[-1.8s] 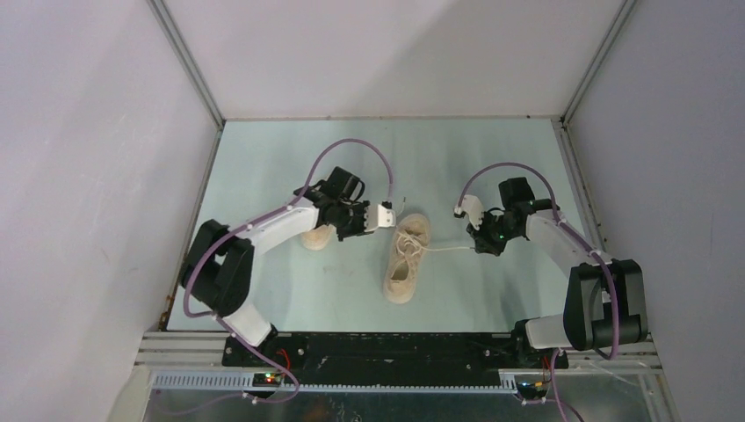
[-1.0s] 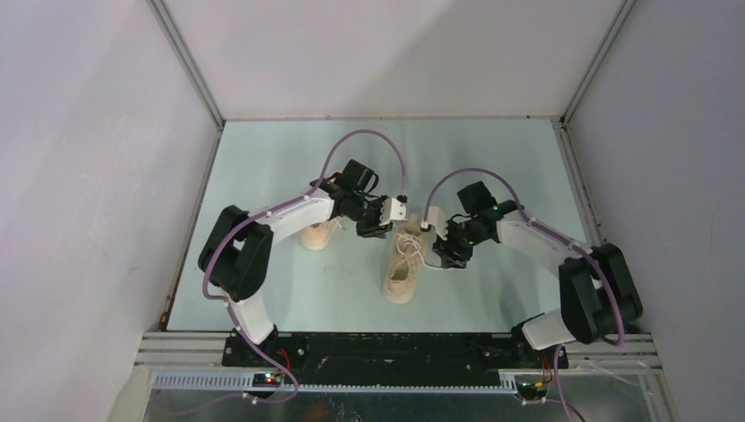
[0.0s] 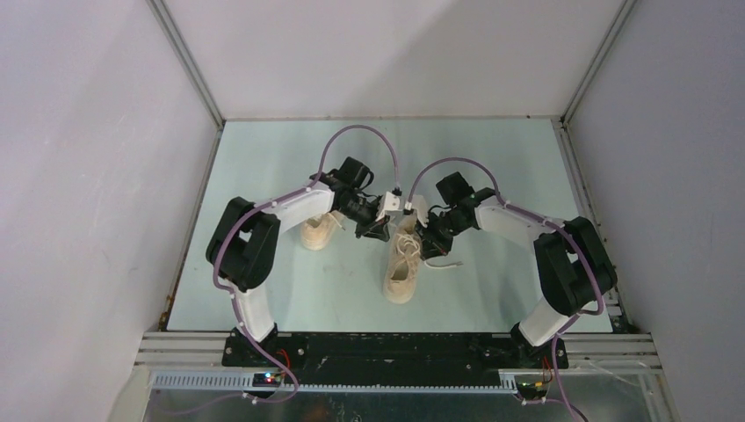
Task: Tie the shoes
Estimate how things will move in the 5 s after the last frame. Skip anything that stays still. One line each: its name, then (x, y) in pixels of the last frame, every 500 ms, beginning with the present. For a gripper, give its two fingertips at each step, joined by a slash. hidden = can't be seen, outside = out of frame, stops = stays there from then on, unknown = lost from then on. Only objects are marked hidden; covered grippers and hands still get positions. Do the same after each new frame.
white shoelace: (413, 248) (414, 245) (414, 245) (415, 244) (416, 244) (416, 244) (415, 243) (412, 242) (398, 241) (391, 242) (398, 248)
robot's left gripper: (390, 241)/(390, 241) (389, 245)/(389, 245) (394, 263)/(394, 263) (395, 281)/(395, 281) (378, 240)/(380, 248) (391, 236)/(391, 245) (402, 242)/(402, 248) (372, 229)/(372, 229) (349, 257)/(349, 257) (336, 257)/(336, 257) (376, 278)/(376, 278)
robot's right gripper: (420, 258)/(420, 258) (423, 238)/(423, 238) (420, 230)/(420, 230) (422, 232)/(422, 232) (424, 233)/(424, 233) (422, 233)/(422, 233) (423, 235)/(423, 235) (438, 241)/(438, 241) (467, 263)/(467, 263) (488, 261)/(488, 261) (459, 239)/(467, 231)

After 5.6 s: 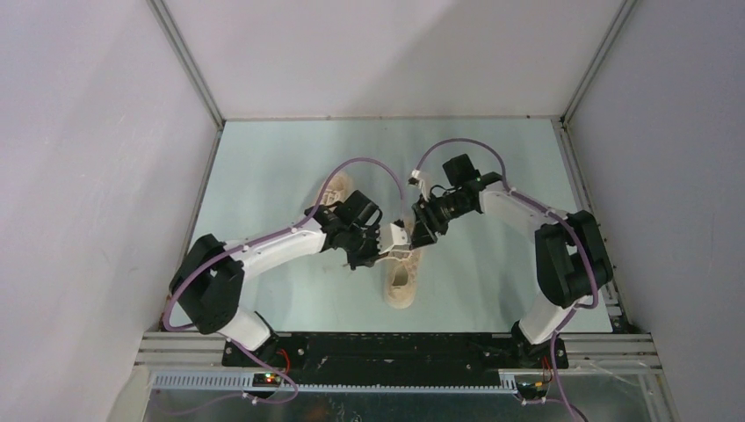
beige canvas sneaker: (404, 263) (405, 260) (407, 256) (414, 252) stops
white shoelace: (398, 252) (403, 248) (408, 244) (414, 240) (407, 243) (393, 252) (393, 251) (393, 251) (398, 246) (405, 240) (406, 238)
robot's left gripper: (373, 265)/(373, 265) (373, 268)/(373, 268) (364, 267)/(364, 267) (376, 265)/(376, 265) (376, 266)/(377, 271) (321, 204)/(328, 211) (279, 202)/(295, 209) (289, 209)/(305, 217) (301, 228)/(313, 241) (357, 228)/(359, 249) (368, 213)/(368, 234)
robot's right gripper: (409, 246)/(414, 238) (398, 255)/(400, 251) (422, 237)/(422, 237) (434, 228)/(435, 228) (465, 212)/(471, 212) (406, 243)/(407, 233) (385, 275)/(382, 266) (385, 275)/(382, 268) (386, 259)/(386, 259) (385, 230)/(385, 230) (390, 226)/(390, 226)

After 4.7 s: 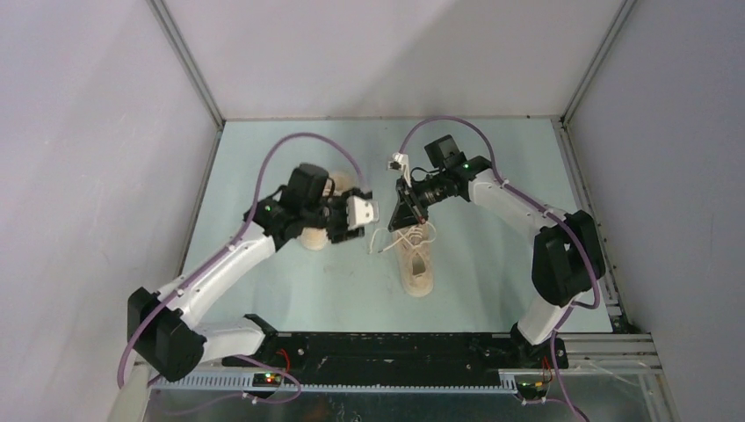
robot's left gripper: (362, 213)/(364, 233) (367, 213)/(366, 233) (383, 216)/(385, 228) (392, 225)/(392, 225) (396, 233)/(397, 237) (404, 226)/(409, 233) (400, 233)/(406, 242) (411, 240)/(416, 249) (412, 244)/(412, 244) stops
robot's right gripper: (388, 229)/(388, 229) (395, 221)/(395, 221) (397, 220)/(397, 220) (398, 220)/(398, 220) (399, 217)/(399, 217) (405, 208)/(405, 208) (406, 207)/(406, 207) (407, 206)/(407, 206) (410, 207)/(410, 207) (420, 203)/(425, 202) (422, 226)/(429, 223)

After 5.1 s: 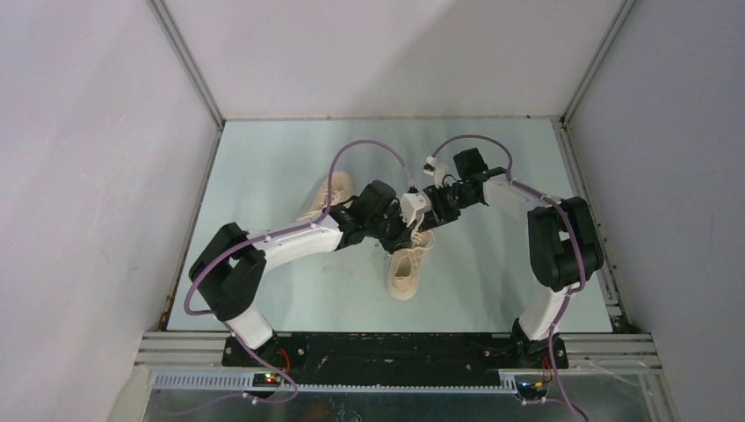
robot's left gripper: (410, 244)/(410, 244) (410, 243)/(410, 243) (411, 242)/(411, 242) (411, 243)/(411, 243) (410, 246)/(410, 246) (409, 248)/(409, 248) (406, 244)/(406, 244) (400, 242)/(400, 242) (396, 237)/(396, 237) (404, 239)/(404, 243) (400, 244)/(401, 254)
robot's right gripper: (420, 229)/(426, 227) (424, 232)/(424, 232) (457, 217)/(459, 217) (462, 213)/(472, 214) (457, 212)/(465, 214) (467, 202)/(467, 202) (421, 199)/(421, 199) (434, 196)/(434, 196) (435, 209)/(435, 209) (432, 210)/(432, 210) (466, 210)/(472, 212)

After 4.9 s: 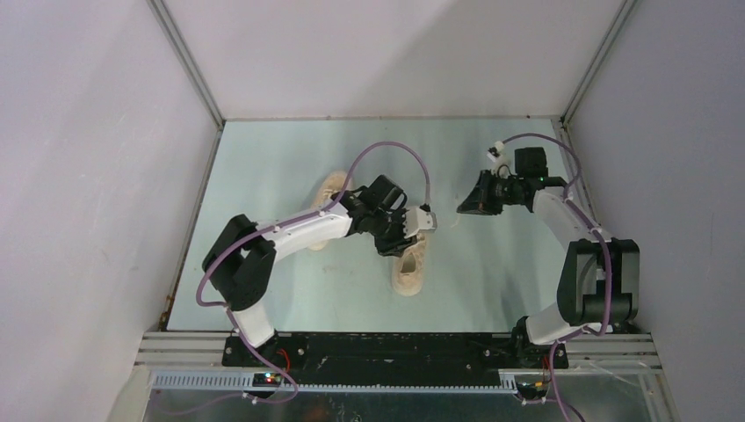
robot's left gripper: (400, 243)/(402, 254) (412, 229)/(415, 239) (403, 232)/(408, 244) (402, 230)/(408, 240) (400, 230)/(407, 241) (402, 227)/(406, 233) (405, 236)/(408, 241) stops
robot's right gripper: (458, 209)/(458, 210) (454, 218)/(461, 219) (421, 233)/(423, 234) (416, 231)/(419, 231) (421, 223)/(421, 223) (423, 218)/(423, 218) (427, 217)/(427, 217) (428, 216)/(428, 216) (457, 210)/(470, 215) (458, 229)/(468, 236) (452, 232)/(452, 232)

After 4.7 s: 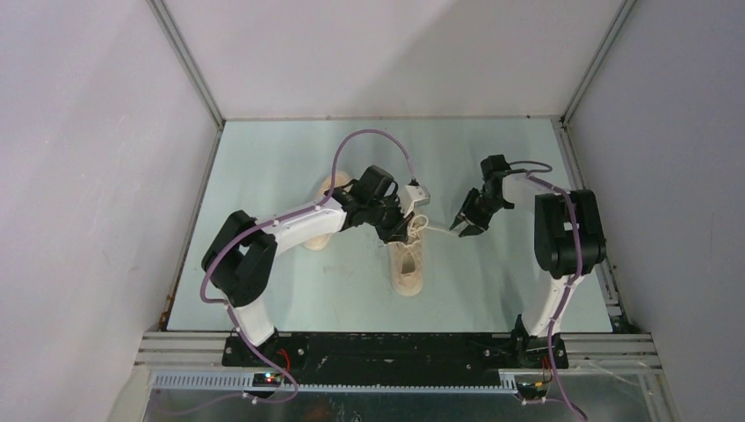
robot's right gripper: (451, 229)/(459, 235) (455, 219)/(455, 219) (436, 207)/(436, 207) (447, 203)/(447, 203) (441, 213)/(441, 213) (440, 208)/(440, 208) (424, 214)/(424, 214) (413, 214)/(413, 214) (407, 211)/(407, 211) (416, 207)/(426, 210) (432, 225)/(443, 226)

